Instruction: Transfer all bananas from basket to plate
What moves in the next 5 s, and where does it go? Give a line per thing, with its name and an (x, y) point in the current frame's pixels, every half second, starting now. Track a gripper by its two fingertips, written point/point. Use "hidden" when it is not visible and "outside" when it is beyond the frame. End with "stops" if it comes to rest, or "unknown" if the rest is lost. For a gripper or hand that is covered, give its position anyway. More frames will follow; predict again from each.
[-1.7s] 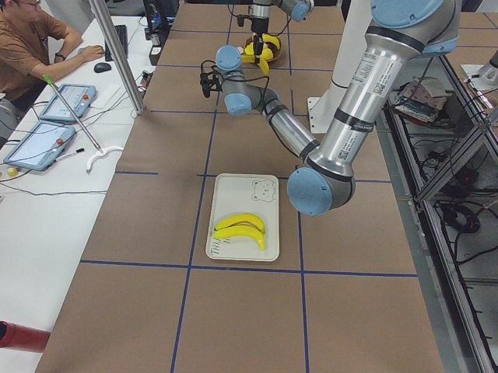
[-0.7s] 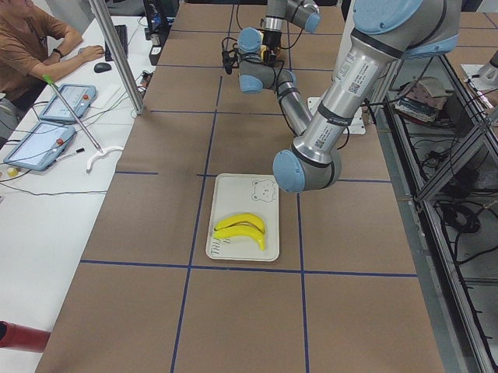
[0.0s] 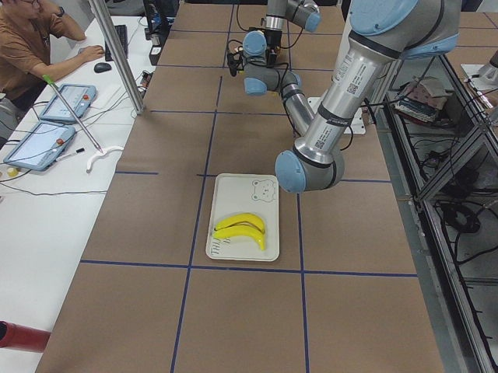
yellow banana: hidden hidden (246, 103) (246, 131) (247, 167) (247, 204) stops
robot's left gripper: (253, 78)/(251, 69) (251, 77)/(249, 70) (241, 98)/(238, 91) (233, 149)/(231, 143) (243, 193)/(241, 187) (240, 207)/(236, 200) (239, 192)/(232, 175) (237, 163)/(230, 147) (235, 148)/(228, 132) stops
robot's right gripper: (267, 77)/(265, 76) (270, 73)/(266, 71) (270, 64)/(266, 62) (261, 58)/(258, 56) (258, 57)/(255, 55) (258, 58)/(255, 55) (256, 53)/(255, 49) (262, 41)/(262, 36) (261, 28)/(263, 24) (260, 29)/(263, 26) (264, 36)/(266, 31)

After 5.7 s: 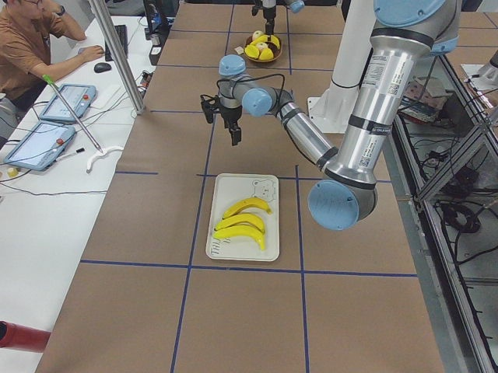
yellow banana: (266, 40) (262, 36) (254, 29) (248, 35) (244, 56) (247, 66) (251, 74) (256, 82) (253, 91) (250, 100) (247, 115)
robot's left gripper: (234, 145)/(228, 129) (235, 146)/(228, 130) (237, 145)/(231, 130) (237, 128)/(233, 112) (236, 106)/(231, 87) (239, 92)/(233, 73) (247, 87)/(241, 68) (253, 87)/(247, 70) (252, 83)/(249, 75) (250, 87)/(247, 80) (244, 117)/(241, 110)
robot's right gripper: (269, 40)/(272, 35) (269, 39)/(270, 37) (264, 27)/(265, 26) (248, 32)/(248, 31) (247, 54)/(246, 52) (261, 73)/(259, 71) (265, 78)/(263, 77) (265, 79)/(262, 77) (265, 78)/(262, 76) (268, 71)/(263, 68) (265, 59)/(260, 57)

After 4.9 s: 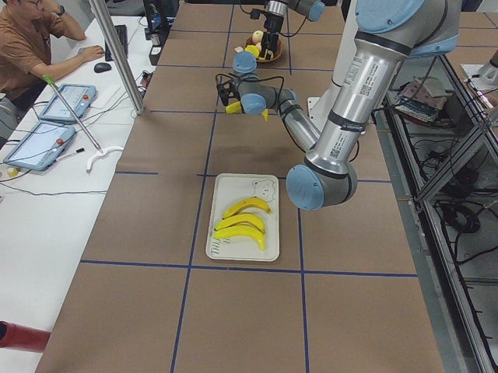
yellow banana: (247, 108) (246, 144) (245, 165) (245, 177) (245, 189) (245, 194) stops
robot's left gripper: (244, 111)/(241, 104) (241, 148)/(240, 141) (242, 179)/(241, 172) (244, 187)/(240, 175) (235, 179)/(233, 163) (219, 197)/(221, 178) (216, 252)/(220, 225) (232, 281)/(234, 250) (228, 274)/(228, 244) stops
robot's right gripper: (266, 60)/(261, 58) (259, 57)/(255, 54) (255, 53)/(252, 50) (242, 40)/(241, 35) (233, 24)/(230, 16) (228, 9)/(224, 3) (231, 3)/outside (235, 4)/outside (238, 3)/outside (240, 3)/outside (246, 2)/outside

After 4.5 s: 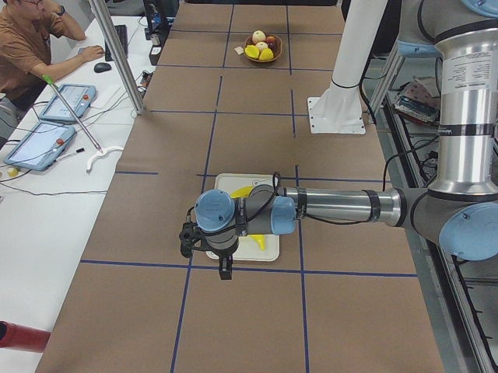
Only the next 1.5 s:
robot's right gripper: (240, 3)/outside (246, 2)/outside outside outside

